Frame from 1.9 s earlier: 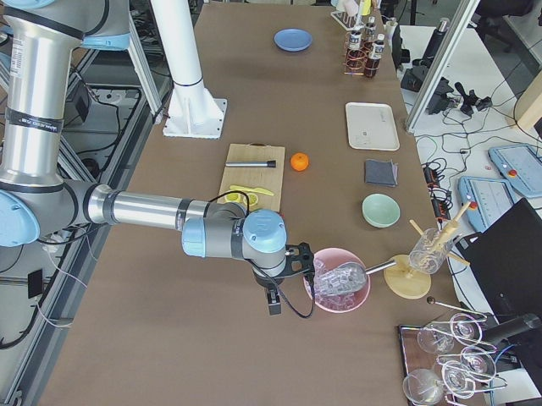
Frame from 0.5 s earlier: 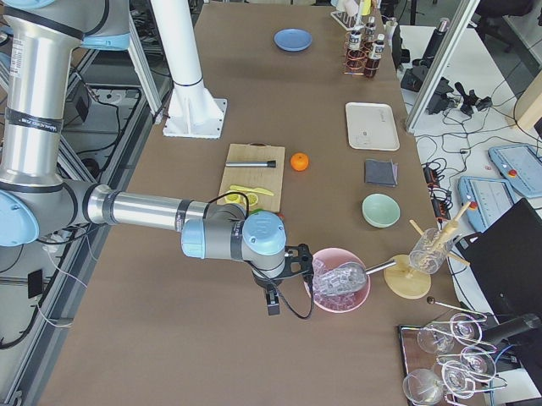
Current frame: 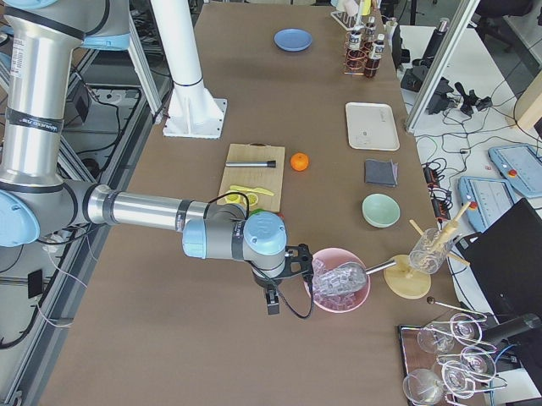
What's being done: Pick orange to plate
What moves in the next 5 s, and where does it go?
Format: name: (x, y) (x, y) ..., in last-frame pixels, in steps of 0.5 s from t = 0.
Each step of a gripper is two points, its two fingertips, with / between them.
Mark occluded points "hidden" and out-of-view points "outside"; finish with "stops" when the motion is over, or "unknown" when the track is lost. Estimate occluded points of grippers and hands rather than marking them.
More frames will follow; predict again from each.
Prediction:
blue plate: (293, 39) (293, 39) (293, 39) (293, 39) (293, 39) (293, 39) (295, 40) (298, 41) (298, 49) (296, 70) (294, 91)
left gripper: (274, 314)/(273, 296) (273, 314)/(272, 296) (273, 313)/(272, 295) (278, 305)/(276, 288) (279, 301)/(277, 283) (280, 297)/(278, 279) (280, 295)/(278, 277) (280, 292)/(278, 275) (283, 278)/(281, 262) (291, 242)/(289, 228) (299, 205)/(297, 194)
right gripper: outside outside outside outside outside (301, 33)/(302, 29) (301, 33)/(302, 30) (301, 33)/(302, 31) (300, 40)/(300, 38) (295, 59)/(295, 57) (291, 79)/(291, 77)

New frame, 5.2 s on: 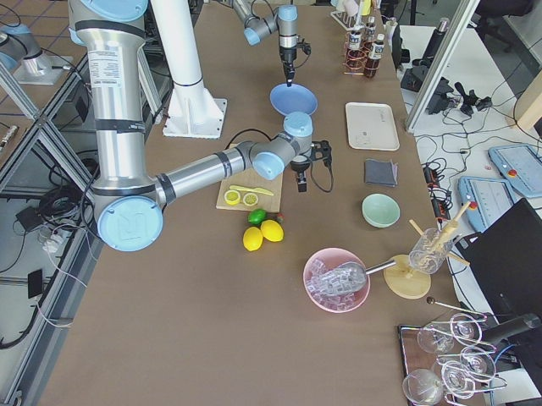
blue plate: (293, 100) (291, 108) (288, 117) stops
orange: hidden hidden (299, 162) (299, 161) (298, 157) (295, 139) (291, 120) (289, 119) (286, 118) stops
left gripper: (302, 191)/(301, 180) (302, 183)/(300, 172) (302, 174)/(300, 164) (302, 168)/(300, 160) (301, 162)/(299, 155) (296, 143)/(295, 136) (291, 124)/(291, 117) (289, 123)/(289, 116) (288, 123)/(287, 115) (292, 129)/(291, 121) (310, 161)/(309, 151)
right gripper: (289, 86)/(289, 85) (286, 95)/(286, 93) (283, 103)/(283, 102) (281, 108)/(281, 105) (283, 106)/(283, 102) (292, 93)/(292, 88) (300, 80)/(300, 74) (302, 75)/(302, 70) (304, 71)/(304, 66) (307, 61)/(307, 56) (315, 37)/(315, 33)

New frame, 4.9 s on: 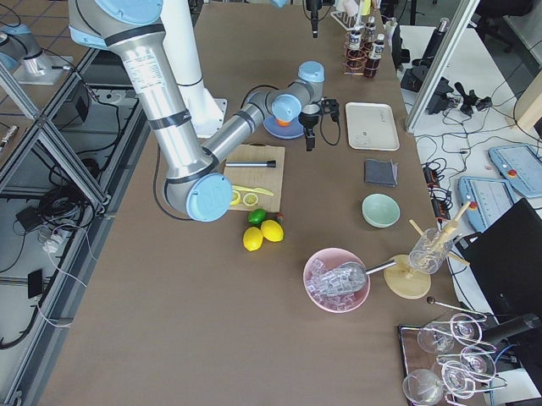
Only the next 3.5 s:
left gripper: (310, 151)/(309, 141) (312, 220)/(309, 208) (314, 289)/(308, 274) (315, 321)/(309, 304) (316, 320)/(309, 303) stops

